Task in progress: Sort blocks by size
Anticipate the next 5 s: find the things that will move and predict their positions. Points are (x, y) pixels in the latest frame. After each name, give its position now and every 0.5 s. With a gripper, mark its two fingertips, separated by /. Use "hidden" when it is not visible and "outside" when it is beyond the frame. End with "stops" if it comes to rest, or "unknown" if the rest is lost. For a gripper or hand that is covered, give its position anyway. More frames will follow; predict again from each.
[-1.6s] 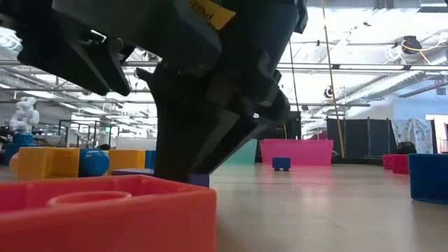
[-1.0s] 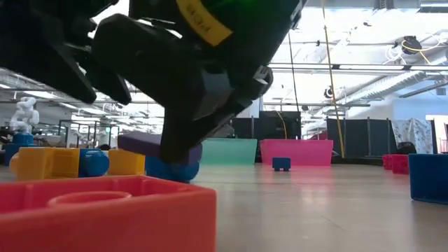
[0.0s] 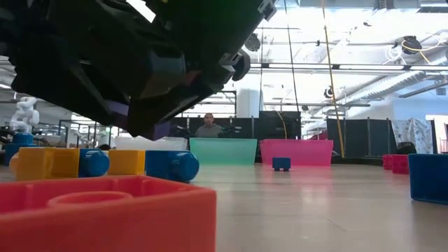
flat purple block: (137, 119) (157, 111) (178, 102) (163, 125) (152, 139) hidden hidden hidden hidden hidden hidden
robot's left gripper: (134, 119)/(114, 121) (143, 109)/(132, 108) (166, 98)/(168, 99) (160, 119)/(164, 120) (151, 138)/(157, 139) (141, 118)/(146, 118) (117, 94)/(114, 89) (24, 102)/(33, 92) outside outside outside
robot's right gripper: (139, 127)/(151, 122) (158, 92)/(179, 86) (239, 87)/(250, 75) (231, 172)/(237, 159) (199, 139)/(206, 136) (155, 96)/(162, 102) (129, 43)/(136, 58) (155, 91)/(161, 96) (184, 135)/(190, 132) stops

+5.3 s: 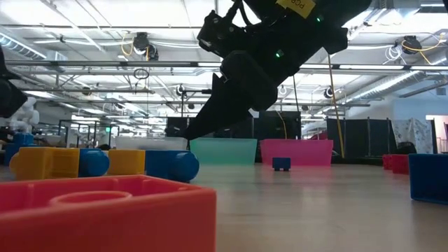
flat red block: hidden hidden (22, 137) (69, 130) (116, 122) (153, 116) hidden hidden hidden hidden hidden
robot's left gripper: outside outside (60, 133)/(69, 133) (133, 123)/(141, 122) (161, 109)/(168, 107) (155, 111)/(161, 111) (162, 112)/(168, 113) (146, 108)/(148, 108) (66, 96)/(68, 92) outside outside
robot's right gripper: (186, 136)/(190, 132) (186, 137)/(190, 133) (187, 137)/(191, 133) (188, 138)/(191, 133) (189, 139)/(191, 134) (190, 140)/(192, 135) (190, 140)/(192, 135) (193, 145)/(195, 139) stops

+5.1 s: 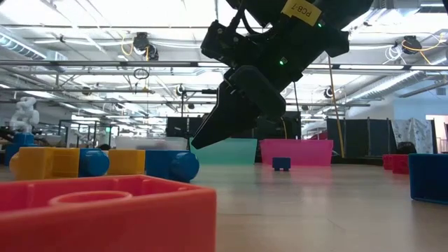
flat purple block: hidden hidden hidden hidden hidden (27, 125) (112, 123) (135, 119) (151, 127) (157, 134) (163, 135)
robot's left gripper: outside outside outside outside outside (41, 123)/(43, 123) (127, 121)/(129, 121) (152, 106)/(155, 106) (152, 122)/(156, 122) (153, 128)/(156, 128) (164, 128)/(168, 128)

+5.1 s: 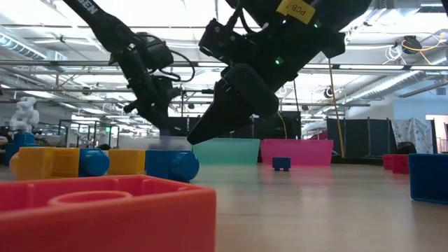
yellow studded block: (46, 164) (46, 164) (46, 164) (46, 164) (46, 164) (46, 164) (46, 164) (46, 164) (46, 164) (46, 164) (59, 164)
robot's left gripper: (163, 129)/(168, 128) (160, 105)/(169, 101) (132, 94)/(140, 88) (70, 87)/(81, 78) outside outside outside outside outside outside outside

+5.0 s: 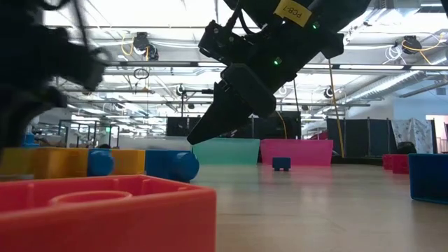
flat yellow block: (13, 161) (84, 137) (136, 123) (152, 121) (151, 129) (148, 145) stops
yellow studded block: (59, 164) (84, 163) (99, 163) stops
small blue studded block: (97, 162) (117, 162) (129, 162) stops
robot's left gripper: outside (105, 128)/(105, 128) (143, 126)/(146, 127) (156, 122)/(159, 122) (159, 118)/(161, 120) (141, 120)/(142, 124) (86, 100)/(92, 100) outside outside outside outside
robot's right gripper: (189, 141)/(192, 136) (191, 144)/(194, 138) (192, 144)/(194, 138) (194, 147)/(196, 140) (194, 147)/(196, 140) (194, 147)/(197, 140) (194, 147)/(197, 140) (189, 143)/(192, 138) (182, 137)/(185, 133) (172, 125)/(177, 124) (172, 125)/(177, 124)

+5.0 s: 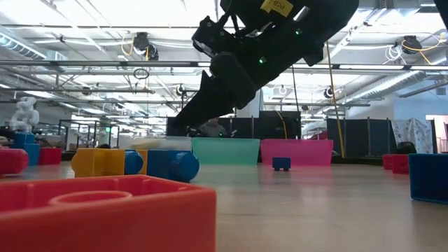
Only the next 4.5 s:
flat pink block: hidden hidden hidden hidden hidden hidden hidden (87, 104) (147, 104) (167, 110)
robot's left gripper: outside outside outside outside outside outside outside (96, 104)/(87, 107) (153, 104)/(152, 108) (172, 112)/(173, 115)

